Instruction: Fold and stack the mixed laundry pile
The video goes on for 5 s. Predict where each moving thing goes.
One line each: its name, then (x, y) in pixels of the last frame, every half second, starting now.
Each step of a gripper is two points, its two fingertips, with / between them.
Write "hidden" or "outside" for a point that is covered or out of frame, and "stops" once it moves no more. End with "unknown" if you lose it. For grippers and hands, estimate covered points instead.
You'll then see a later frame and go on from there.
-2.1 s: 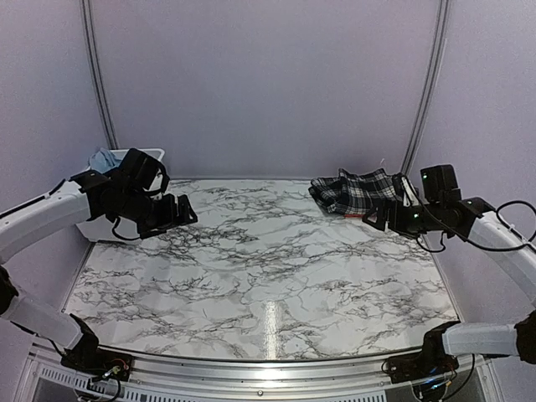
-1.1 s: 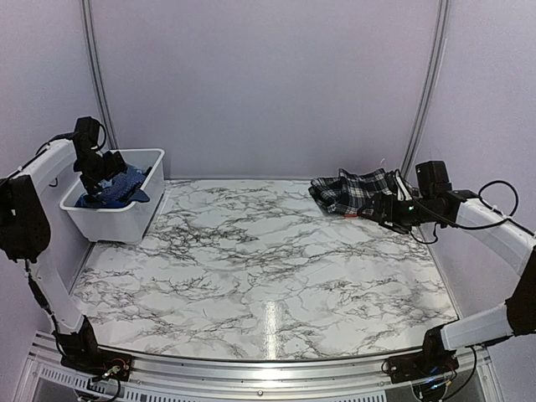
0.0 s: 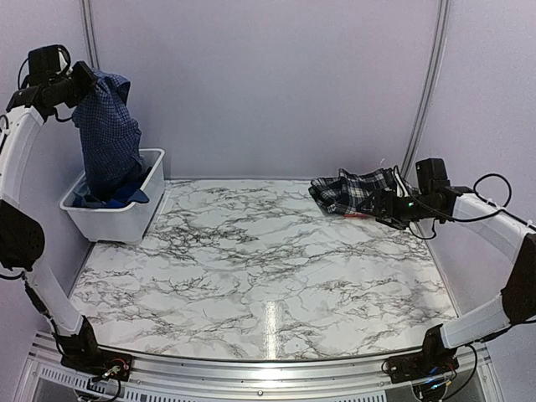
blue checked shirt: (110, 138) (150, 125) (226, 129) (235, 216) (229, 250) (229, 250) (233, 246) (268, 202) (273, 265) stops
robot's left gripper: (97, 78)/(97, 78) (102, 3)/(102, 3) outside (150, 157)/(170, 137) (166, 213)/(195, 208) (198, 197)/(227, 201) (203, 212)/(217, 216) (171, 175)/(171, 175) (140, 242)/(167, 240) (187, 242)/(214, 245) (217, 212)/(244, 217)
robot's right gripper: (357, 209)/(376, 218) (357, 203)/(374, 213) (357, 199)/(373, 210) (361, 199)/(378, 209) (314, 236)/(332, 240) (276, 237)/(295, 231) (283, 254)/(286, 251) (352, 182)/(352, 182) (354, 247)/(354, 247) (350, 239)/(350, 239) (343, 262)/(343, 262)

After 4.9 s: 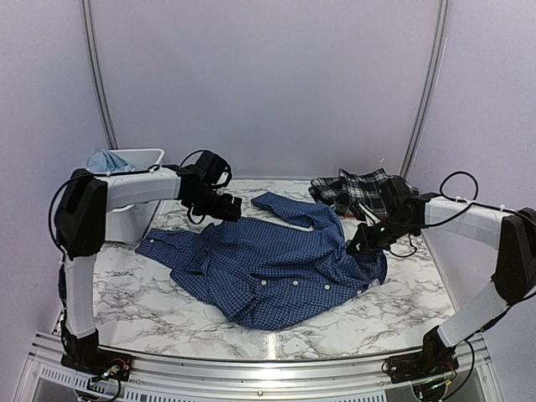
blue checked shirt: (270, 265) (270, 266) (261, 273) (257, 275) (256, 276) (257, 271) (266, 232) (262, 170) (264, 194) (270, 211) (283, 198)
robot's left gripper: (212, 212)/(239, 216) (223, 221)/(243, 227) (201, 248)/(203, 249) (181, 241)/(201, 249) (185, 243)/(208, 250) (183, 252)/(187, 253) (173, 150)/(173, 150) (131, 81)/(131, 81) (146, 67)/(146, 67) (192, 64)/(192, 64) (133, 9)/(133, 9)
robot's right gripper: (347, 252)/(347, 252) (338, 257)/(352, 258) (334, 226)/(350, 227) (320, 230)/(338, 230) (323, 230)/(323, 230) (329, 214)/(329, 214) (364, 118)/(364, 118) (425, 37)/(425, 37) (409, 33)/(409, 33) (372, 55)/(372, 55) (437, 0)/(437, 0)

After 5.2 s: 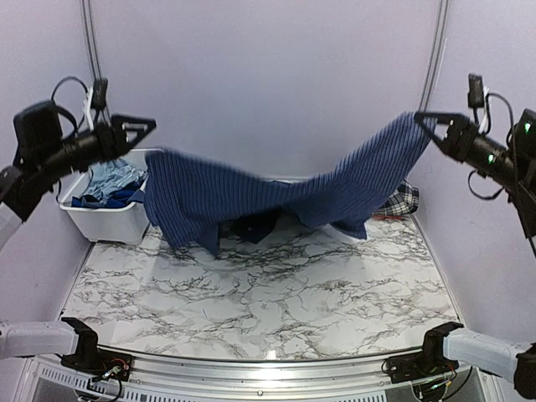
blue checked shirt: (289, 192) (275, 249) (275, 250) (271, 259) (267, 267) (266, 271) (265, 280) (267, 291) stops
robot's left gripper: (143, 129)/(153, 122) (153, 193)/(178, 188) (223, 273)/(243, 280) (187, 296)/(205, 302) (167, 257)/(193, 260) (190, 280)/(212, 281) (164, 307)/(181, 307) (185, 232)/(215, 232) (188, 206)/(216, 204) (185, 203)/(211, 203) (191, 213)/(199, 212)
robot's right gripper: (415, 113)/(422, 118) (374, 158)/(391, 164) (345, 229)/(358, 232) (332, 301)/(340, 301) (323, 257)/(335, 260) (319, 266)/(330, 268) (320, 310)/(332, 311) (295, 179)/(309, 177) (293, 207)/(308, 201) (304, 201)/(304, 200) (317, 179)/(317, 179)

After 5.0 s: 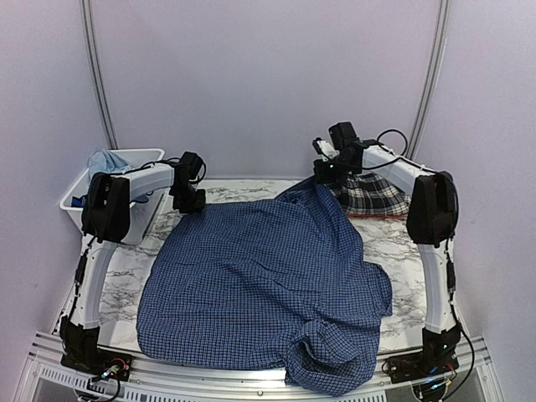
blue checked shirt: (269, 291) (267, 289) (269, 286) (269, 287) (269, 283) (267, 280) (264, 277) (264, 276) (264, 261) (265, 255) (265, 255)
robot's left gripper: (191, 213)/(199, 212) (174, 223)/(174, 223) (172, 217)/(188, 216) (179, 201)/(198, 199) (186, 208)/(186, 208) (176, 181)/(186, 180) (181, 185)/(206, 185) (160, 269)/(186, 271) (164, 245)/(189, 244) (172, 247)/(200, 248) (170, 280)/(198, 282)
robot's right gripper: (317, 179)/(317, 179) (337, 183)/(337, 183) (329, 164)/(329, 164) (327, 175)/(327, 175) (328, 164)/(328, 164) (324, 152)/(333, 155) (328, 161)/(340, 164) (327, 260)/(338, 263) (332, 232)/(343, 235) (295, 236)/(309, 235) (288, 305)/(293, 303)

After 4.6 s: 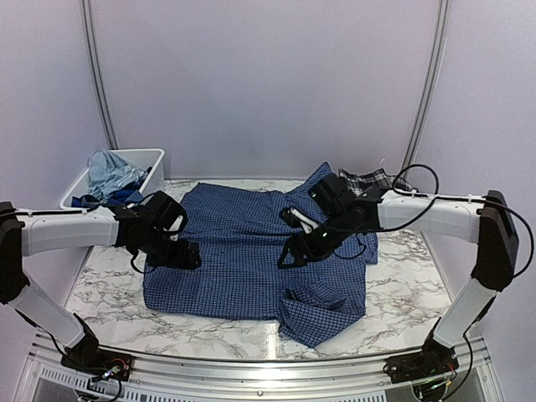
blue checked shirt: (265, 255) (265, 255) (265, 255) (265, 255) (265, 255) (266, 259) (270, 267) stops
robot's left gripper: (172, 262)/(200, 264) (168, 282)/(196, 284) (166, 285)/(194, 287) (167, 281)/(196, 282) (166, 280)/(195, 281) (164, 256)/(195, 256) (159, 271)/(190, 272) (156, 279)/(184, 275) (140, 310)/(167, 297) (137, 307)/(151, 293) (144, 312)/(155, 302)
robot's right gripper: (280, 265)/(296, 261) (297, 303)/(297, 303) (320, 301)/(340, 298) (321, 294)/(347, 297) (309, 278)/(309, 278) (248, 253)/(248, 253) (260, 325)/(260, 324) (308, 312)/(318, 307) (345, 343)/(361, 347) (349, 331)/(349, 331) (349, 328)/(349, 328)

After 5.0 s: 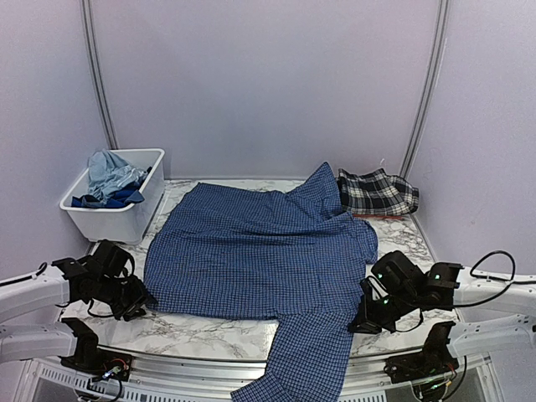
blue checked shirt: (270, 267) (269, 268) (269, 267) (274, 255) (275, 252) (275, 251) (275, 251) (274, 252) (272, 255) stops
robot's left gripper: (145, 311)/(156, 301) (151, 306)/(151, 306) (147, 293)/(147, 293) (149, 260)/(149, 260) (159, 250)/(159, 250) (163, 245)/(166, 243) (155, 241)/(174, 233) (169, 263)/(186, 259) (164, 282)/(184, 278) (214, 271)/(237, 280) (298, 323)/(310, 344)
robot's right gripper: (349, 328)/(349, 328) (348, 323)/(348, 323) (351, 302)/(351, 302) (360, 256)/(360, 256) (353, 247)/(353, 247) (347, 243)/(347, 243) (357, 235)/(365, 241) (349, 263)/(355, 267) (357, 285)/(364, 290) (351, 277)/(360, 283) (354, 257)/(365, 265)

